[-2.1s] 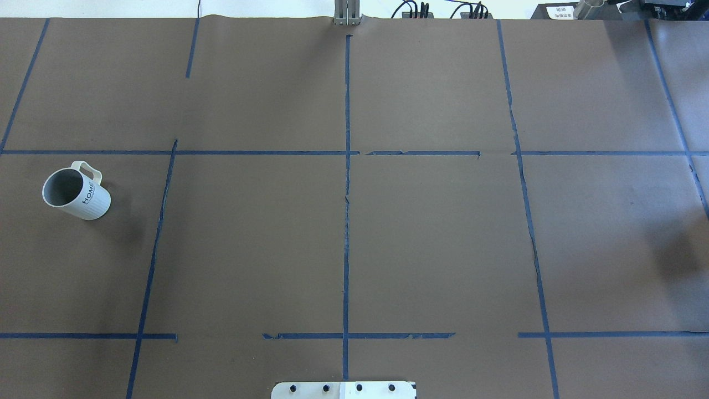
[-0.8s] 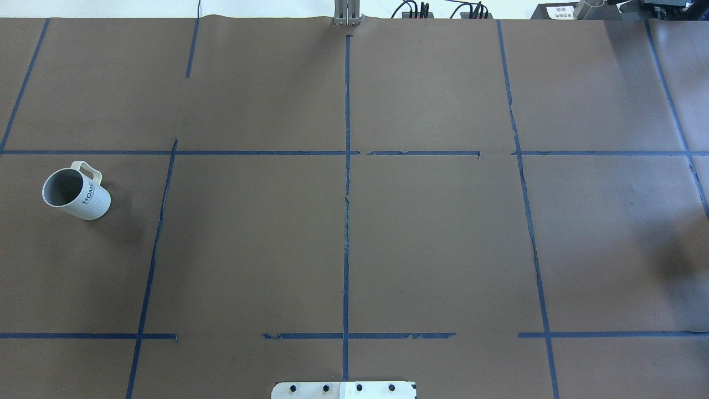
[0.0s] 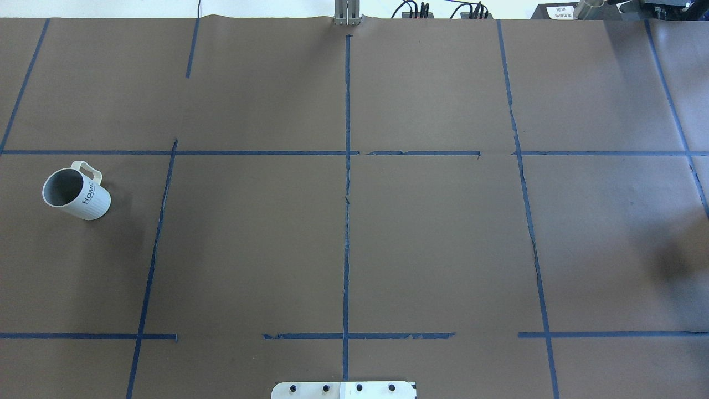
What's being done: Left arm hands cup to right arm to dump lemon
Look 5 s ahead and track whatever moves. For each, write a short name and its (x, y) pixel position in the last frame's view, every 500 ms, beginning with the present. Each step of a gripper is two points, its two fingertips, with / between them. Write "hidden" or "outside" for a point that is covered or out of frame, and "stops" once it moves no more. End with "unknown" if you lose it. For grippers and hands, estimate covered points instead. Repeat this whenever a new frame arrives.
white mug: (78, 192) (78, 192) (78, 192) (78, 192) (79, 191) (84, 190) (98, 157) (135, 123) (184, 99) (214, 79) (268, 79)
robot's left gripper: outside outside/(37, 170) (16, 190)/(60, 188) (33, 193)/(58, 191) (42, 188)/(64, 186) (56, 187)/(58, 187) (59, 159)/(61, 158) (109, 110)/(111, 110) (157, 91)/(159, 90) (184, 71)/(186, 71) (238, 71)/(240, 70)
robot's right gripper: outside outside outside outside outside outside outside (654, 133)/(693, 120) (536, 113)/(574, 95) (426, 131)/(465, 117) (373, 142)/(415, 127)

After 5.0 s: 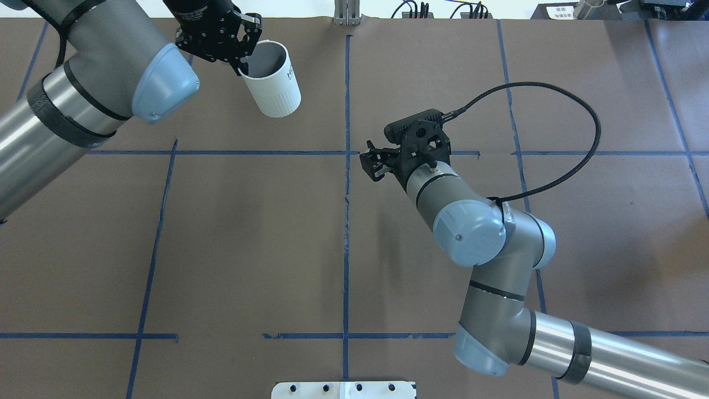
white mug: (271, 79) (314, 73) (328, 87) (329, 94) (332, 102) (334, 108) (335, 113) stops
robot's left gripper: (241, 70)/(244, 70) (286, 66)/(288, 65) (300, 80)/(302, 79) (301, 86)/(304, 85) (304, 92)/(306, 92) (307, 99)/(309, 98) (309, 104)/(311, 104) stops
robot's right gripper: (371, 143)/(413, 128) (344, 158)/(390, 146) (315, 164)/(363, 153) (312, 168)/(360, 156) (312, 161)/(361, 151) (317, 150)/(366, 141) (321, 145)/(369, 135) (320, 142)/(368, 132) (312, 142)/(359, 132) (315, 135)/(362, 126) (316, 132)/(363, 123)

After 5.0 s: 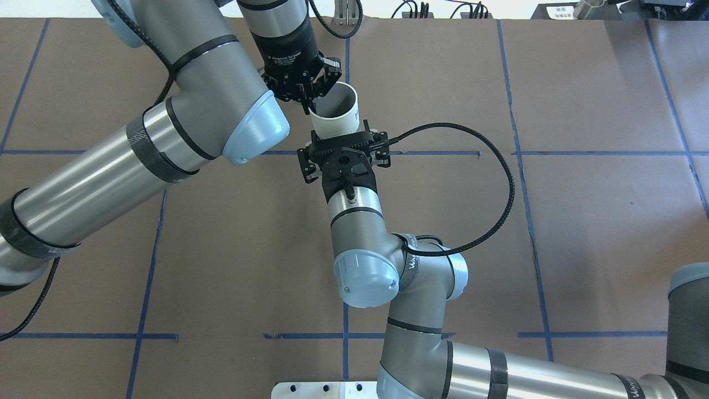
white mug: (336, 117) (338, 118) (338, 119) (336, 120) (335, 122) (336, 123) (364, 119) (404, 112) (471, 110) (563, 116) (642, 129)
robot's left gripper: (310, 110)/(312, 110) (312, 112)/(314, 112) (312, 113)/(314, 113) (311, 114)/(313, 114) (297, 115)/(325, 112) (279, 112)/(331, 106) (224, 98)/(276, 93) (144, 88)/(195, 90) (118, 84)/(168, 88) (110, 84)/(161, 88) (111, 85)/(162, 89)
robot's right gripper: (316, 132)/(363, 123) (316, 131)/(364, 122) (317, 130)/(363, 121) (316, 131)/(358, 122) (315, 133)/(356, 125) (317, 134)/(358, 126) (319, 134)/(361, 125) (352, 124)/(392, 117) (447, 121)/(485, 115) (542, 131)/(578, 128) (606, 127)/(630, 136)

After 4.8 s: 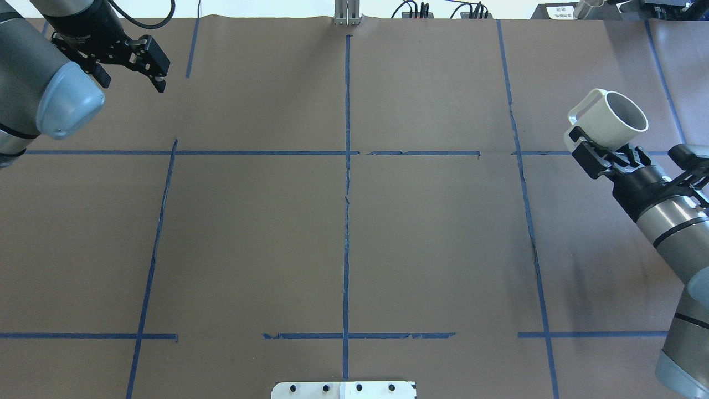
white mug: (606, 121) (680, 137) hidden hidden hidden hidden hidden hidden hidden hidden hidden
robot's right gripper: (575, 129)/(606, 132) (659, 129)/(675, 143) outside outside outside outside outside outside outside outside outside

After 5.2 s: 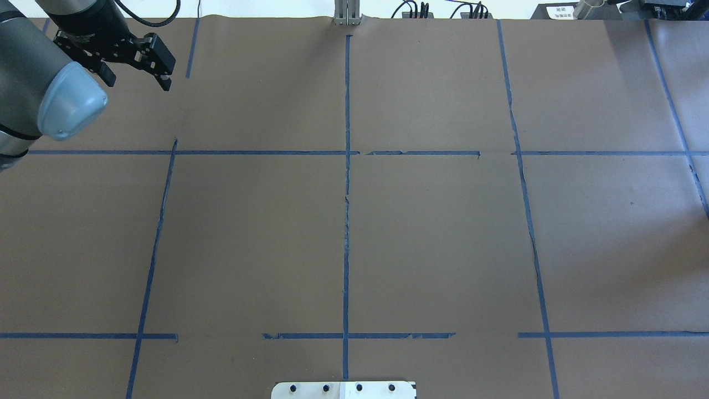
white mug: hidden hidden hidden hidden hidden hidden (637, 85) (495, 66) (408, 76) (341, 97) (322, 107)
robot's left gripper: (116, 83)/(167, 87) (116, 82)/(167, 86) (117, 82)/(168, 86) (116, 82)/(167, 86) (115, 82)/(166, 86) (116, 83)/(167, 86) (117, 83)/(169, 85) (119, 83)/(170, 85) (129, 78)/(181, 79) (179, 83)/(232, 78) (235, 92)/(288, 82)
robot's right gripper: outside outside outside outside outside outside (621, 94)/(656, 91) (466, 74)/(505, 68) (373, 94)/(413, 85) (315, 112)/(355, 105) (302, 116)/(342, 110)

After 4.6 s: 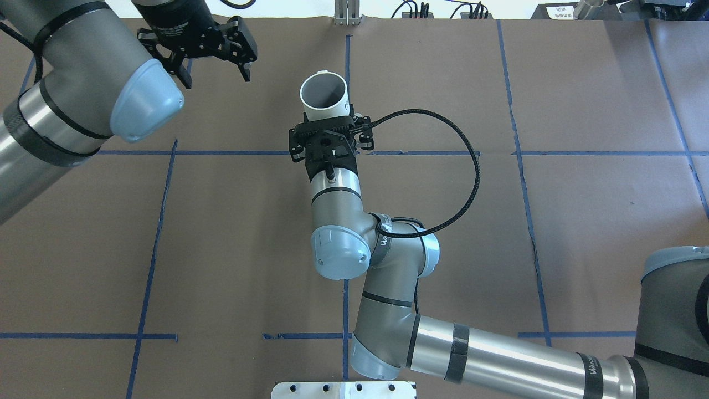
white mug: (326, 102) (321, 109) (316, 115) (312, 121) stops
robot's left gripper: (193, 84)/(247, 78) (241, 92)/(294, 81) (246, 92)/(298, 81) (256, 98)/(307, 86) (262, 106)/(310, 94) (268, 116)/(312, 106) (276, 119)/(308, 112) (290, 118)/(293, 117) stops
robot's right gripper: (309, 114)/(349, 107) (301, 118)/(342, 112) (295, 128)/(337, 122) (294, 130)/(336, 124) (294, 129)/(335, 123) (294, 128)/(335, 122) (295, 129)/(337, 123) (296, 130)/(337, 123) (300, 134)/(345, 127) (309, 150)/(353, 141) (307, 170)/(351, 161)

